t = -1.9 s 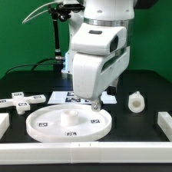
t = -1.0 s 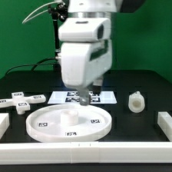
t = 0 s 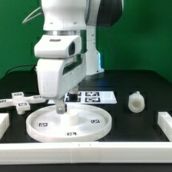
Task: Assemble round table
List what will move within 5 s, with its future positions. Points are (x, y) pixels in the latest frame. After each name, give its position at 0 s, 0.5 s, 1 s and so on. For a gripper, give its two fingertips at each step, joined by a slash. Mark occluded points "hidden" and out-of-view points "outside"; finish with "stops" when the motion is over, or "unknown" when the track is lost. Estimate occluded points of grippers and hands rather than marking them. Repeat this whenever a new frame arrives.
white round tabletop: (69, 123) (69, 123) (69, 123) (69, 123) (72, 124) (90, 125) (108, 127) (117, 129) (120, 130) stops
gripper: (62, 112)/(72, 102) (61, 119)/(71, 108) (64, 124)/(73, 113) (66, 122)/(71, 115) (66, 122)/(72, 115) (88, 124)/(93, 117) (106, 126)/(111, 118) (117, 129)/(122, 121) (116, 131)/(123, 120) (108, 117)/(117, 107) (108, 103)/(122, 97)

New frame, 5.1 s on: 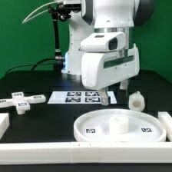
gripper: (107, 104)/(121, 97) (104, 103)/(125, 98) (115, 100)/(142, 97) (122, 98)/(149, 96) (119, 100)/(145, 100) (121, 98)/(147, 97) (120, 96)/(146, 96) (122, 99)/(147, 100) (122, 105)/(147, 106) (127, 106)/(142, 107) (126, 103)/(141, 103)

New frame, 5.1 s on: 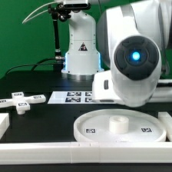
white cylindrical table leg: hidden hidden (135, 82) (132, 86) (127, 93) (122, 95) (118, 95) (118, 96) (118, 96) (121, 98) (120, 101)
gripper: (125, 98)/(140, 97) (126, 90)/(143, 88) (126, 88)/(144, 85) (126, 88)/(145, 85) (117, 85)/(136, 81) (110, 87)/(130, 85) (109, 82)/(128, 80) (106, 81)/(126, 80) (109, 82)/(128, 81) (112, 84)/(131, 83) (112, 88)/(130, 87)

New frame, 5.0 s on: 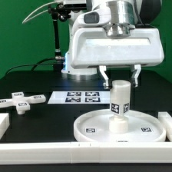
white cylindrical table leg: (120, 101) (119, 105) (118, 106) (118, 106) (118, 106) (118, 106) (118, 106) (118, 106) (117, 106) (118, 106) (119, 106)
gripper: (112, 88)/(130, 87) (111, 92)/(129, 91) (105, 92)/(134, 91) (103, 84)/(132, 83) (103, 86)/(132, 84) (108, 93)/(136, 87) (106, 96)/(134, 90) (109, 97)/(126, 93) (109, 96)/(126, 93) (108, 95)/(127, 94) (112, 94)/(127, 96)

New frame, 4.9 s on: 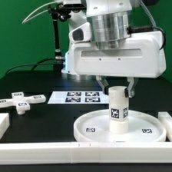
gripper: (111, 94)/(127, 96) (115, 94)/(125, 98) (118, 93)/(124, 98) (115, 92)/(131, 98) (110, 95)/(135, 97) (108, 97)/(139, 94) (107, 99)/(137, 93) (110, 100)/(134, 93) (116, 101)/(129, 92) (117, 102)/(122, 93) (126, 105)/(116, 97)

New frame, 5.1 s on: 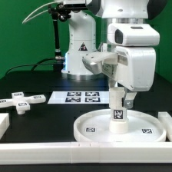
gripper: (126, 106)/(115, 97) (124, 105)/(112, 98) (121, 105)/(112, 99) (116, 105)/(114, 99) (112, 105)/(118, 99) (110, 104)/(123, 100) (110, 103)/(128, 101) (111, 102)/(130, 102) (113, 101)/(130, 103) (120, 100)/(130, 103) (119, 100)/(133, 104)

